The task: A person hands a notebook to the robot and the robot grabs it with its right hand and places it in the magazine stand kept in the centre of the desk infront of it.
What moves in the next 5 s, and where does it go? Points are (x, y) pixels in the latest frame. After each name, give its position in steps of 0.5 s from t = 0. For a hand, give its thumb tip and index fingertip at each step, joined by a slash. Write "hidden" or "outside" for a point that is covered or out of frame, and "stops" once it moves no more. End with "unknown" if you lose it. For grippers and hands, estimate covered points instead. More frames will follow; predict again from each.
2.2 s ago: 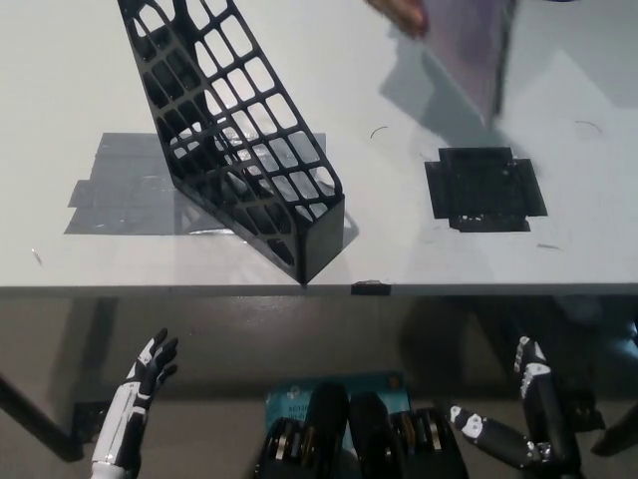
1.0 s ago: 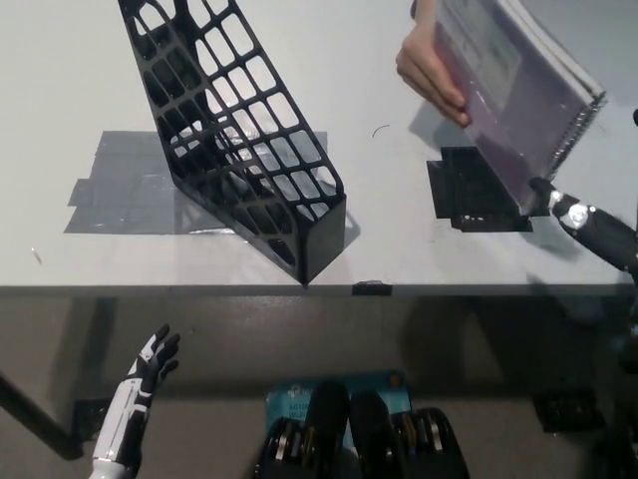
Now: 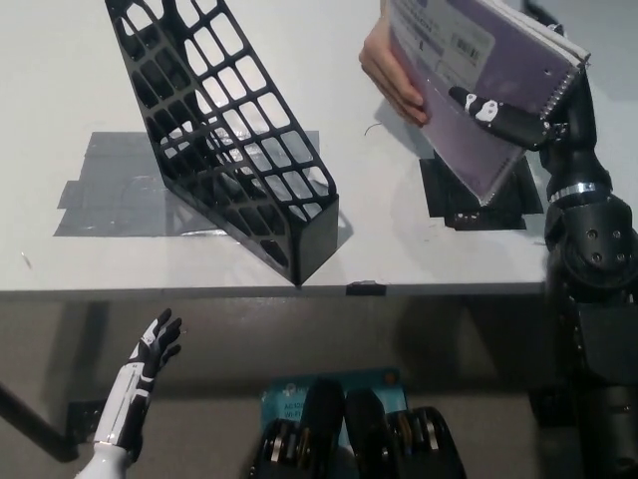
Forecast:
purple spiral notebook: (480, 76) (463, 87) (459, 85) (499, 41) (486, 11) (396, 22) (370, 21) (369, 15) (386, 5) (337, 11) (303, 20)
right robot hand: (452, 92)/(525, 4) (441, 104)/(492, 48) (445, 96)/(492, 55) (516, 35)/(565, 21) (533, 0)/(578, 0) (408, 0)/(461, 0) (368, 0)/(423, 0) (364, 0)/(422, 0) (383, 0)/(450, 0) (329, 0)/(391, 0) (294, 1)/(353, 0)
human hand: (447, 67)/(423, 103) (423, 69)/(398, 106) outside outside outside outside outside outside outside outside outside

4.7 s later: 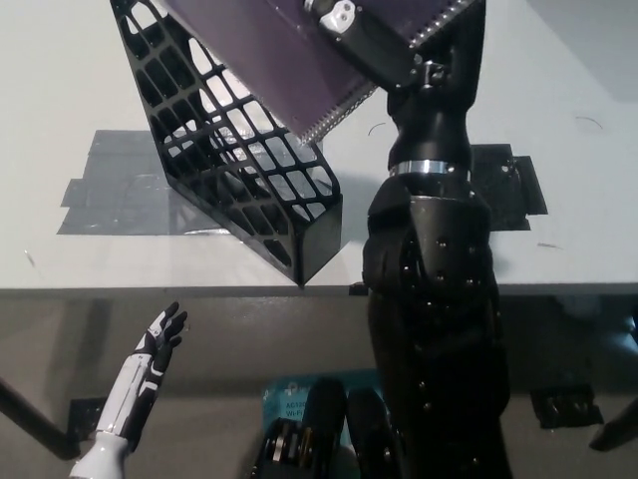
purple spiral notebook: (314, 15) (295, 23) (331, 22) (361, 21) (349, 24) (317, 37) (300, 57) (261, 98) (221, 131) (213, 137) (215, 136)
left robot hand: (180, 339)/(176, 303) (179, 337)/(176, 300) (179, 337)/(176, 300) (180, 337)/(177, 300) (181, 337)/(179, 301) (182, 336)/(181, 300) (183, 330)/(182, 294) (183, 327)/(182, 291) (183, 322)/(182, 286) (184, 314)/(183, 278) (190, 327)/(190, 291)
right robot hand: (303, 0)/(364, 0) (288, 1)/(346, 0) (321, 0)/(378, 0) (347, 0)/(403, 0) (339, 1)/(394, 0) (309, 8)/(362, 0) (285, 32)/(333, 8) (256, 50)/(302, 9) (226, 58)/(310, 2) (359, 12)/(474, 0) (509, 121)/(622, 51)

